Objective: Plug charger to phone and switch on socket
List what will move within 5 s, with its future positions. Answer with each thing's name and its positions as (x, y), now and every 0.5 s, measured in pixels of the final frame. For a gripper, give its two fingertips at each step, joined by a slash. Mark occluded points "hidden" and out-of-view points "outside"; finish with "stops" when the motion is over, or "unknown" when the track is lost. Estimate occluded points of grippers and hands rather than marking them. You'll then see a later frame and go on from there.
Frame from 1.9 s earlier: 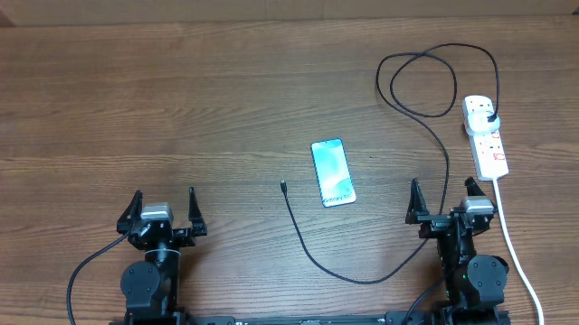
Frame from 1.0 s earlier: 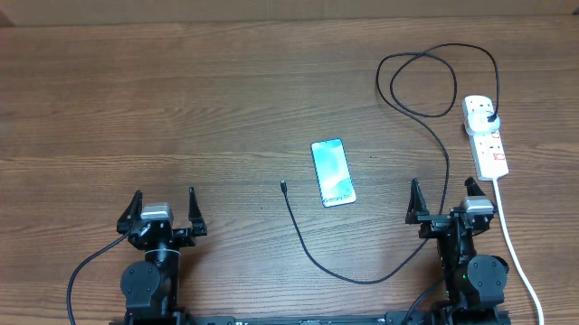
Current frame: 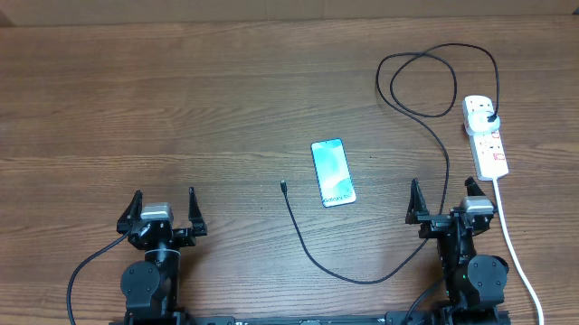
robot's left gripper: (140, 192)/(190, 190) (140, 192)/(190, 190) (141, 192)/(192, 190) (160, 190)/(206, 191) (171, 179)/(219, 184) (244, 139)/(291, 154) (315, 145)/(356, 163) (329, 147)/(369, 165) (308, 133)/(355, 140) (317, 150)/(359, 154) (313, 169)/(353, 167)

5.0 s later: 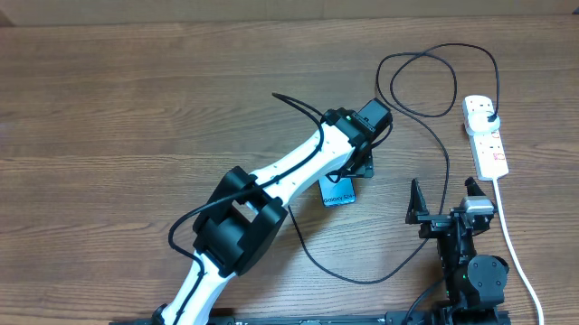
blue-screen Galaxy phone: (333, 172) (333, 172) (333, 172) (332, 172) (332, 172) (331, 172) (330, 171) (327, 163) (323, 144) (294, 137) (271, 131)
robot's left gripper: (313, 169)/(353, 167) (310, 173)/(349, 169) (311, 173)/(350, 166) (310, 174)/(349, 167) (309, 176)/(348, 169) (313, 174)/(344, 168) (313, 174)/(343, 168) (309, 164)/(338, 159) (304, 140)/(336, 136) (269, 139)/(300, 130) (260, 133)/(286, 115)

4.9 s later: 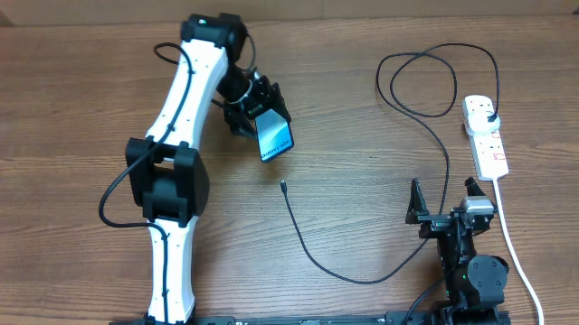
blue-screen Galaxy phone: (271, 131) (271, 130) (271, 128) (284, 130) (296, 131) (298, 129) (298, 127) (298, 126) (299, 126) (300, 129) (312, 121)
robot's left gripper: (261, 133)/(288, 117) (262, 134)/(287, 115) (263, 132)/(288, 114) (273, 136)/(300, 119) (286, 135)/(313, 117) (288, 132)/(313, 113) (288, 131)/(314, 112) (289, 132)/(314, 110) (290, 131)/(314, 109) (297, 124)/(312, 111) (263, 116)/(302, 93)
robot's right gripper: (417, 181)/(467, 179) (416, 181)/(466, 179) (372, 210)/(409, 184) (384, 202)/(392, 195) (373, 187)/(385, 185) (320, 148)/(347, 154) (295, 131)/(324, 138) (305, 123)/(322, 131) (307, 133)/(316, 136) (308, 135)/(308, 136) (332, 126)/(332, 126)

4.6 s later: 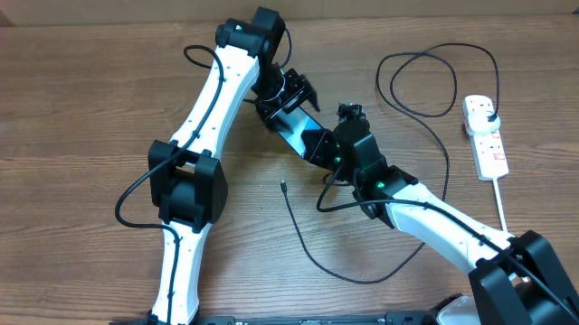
blue-screen Galaxy phone: (300, 129) (315, 119) (329, 108) (330, 98) (301, 97) (283, 98) (279, 91) (270, 92) (257, 98) (243, 105) (245, 120)
robot's left gripper: (290, 130)/(319, 105) (253, 107)/(295, 86) (260, 108)/(305, 94) (279, 121)/(313, 110) (285, 116)/(303, 98) (286, 105)/(295, 83) (289, 96)/(291, 80) (287, 91)/(288, 89) (270, 93)/(270, 92) (246, 107)/(247, 107) (248, 127)/(248, 126)
robot's right gripper: (308, 135)/(308, 135) (342, 118)/(342, 118) (358, 106)/(358, 106) (346, 108)/(346, 108) (320, 103)/(320, 103) (297, 108)/(297, 108) (298, 101)/(298, 101) (297, 99)/(299, 103) (293, 103)/(310, 119) (285, 138)/(314, 130) (250, 199)/(286, 171)

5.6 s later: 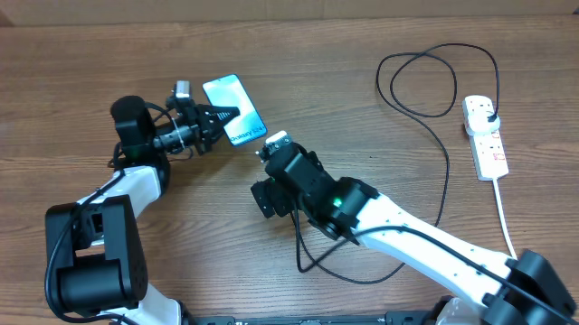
blue-screen Galaxy phone: (234, 109) (217, 106) (217, 106) (217, 107) (218, 107) (218, 107) (218, 107) (218, 107) (219, 108) (231, 116) (233, 116)
robot's left gripper: (235, 112)/(235, 112) (219, 108)/(219, 108) (220, 109)/(219, 108) (220, 109)/(220, 109) (220, 109)/(220, 109) (220, 110)/(220, 109) (220, 110)/(220, 110) (221, 110)/(220, 110) (222, 112)/(222, 111) (235, 121)/(235, 120) (235, 119)/(235, 119)
robot's right gripper: (258, 189)/(295, 166) (267, 197)/(293, 180) (279, 191)/(300, 180) (281, 198)/(300, 187) (277, 201)/(295, 190) (283, 199)/(292, 194) (287, 197)/(287, 197) (282, 194)/(282, 194) (271, 188)/(271, 188) (267, 195)/(282, 190) (265, 192)/(295, 174)

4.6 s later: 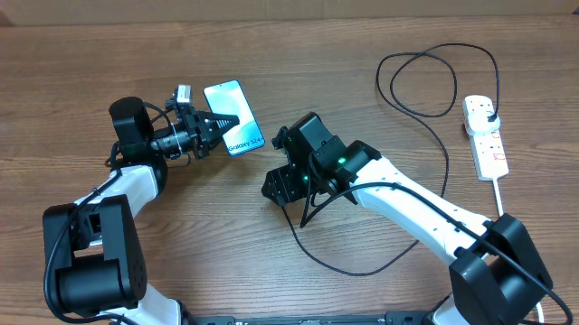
blue-screen Galaxy phone: (233, 117) (233, 116) (232, 115) (230, 114) (227, 113) (226, 113) (224, 113) (232, 116) (246, 119) stops
robot's left gripper: (235, 120)/(235, 120) (234, 118)/(234, 118) (234, 117)/(234, 117) (232, 117)/(232, 116) (228, 116)/(228, 116) (228, 116)/(228, 116) (224, 115)/(224, 115) (234, 119)/(234, 119) (247, 122)/(247, 121) (251, 124)/(251, 124) (252, 125)/(252, 124)
robot's right gripper: (266, 191)/(291, 181) (267, 192)/(296, 174) (268, 194)/(290, 178) (263, 192)/(278, 180) (270, 189)/(274, 186) (270, 197)/(270, 197) (274, 186)/(274, 186) (271, 177)/(271, 177) (268, 178)/(268, 178) (265, 171)/(265, 171) (268, 167)/(268, 167)

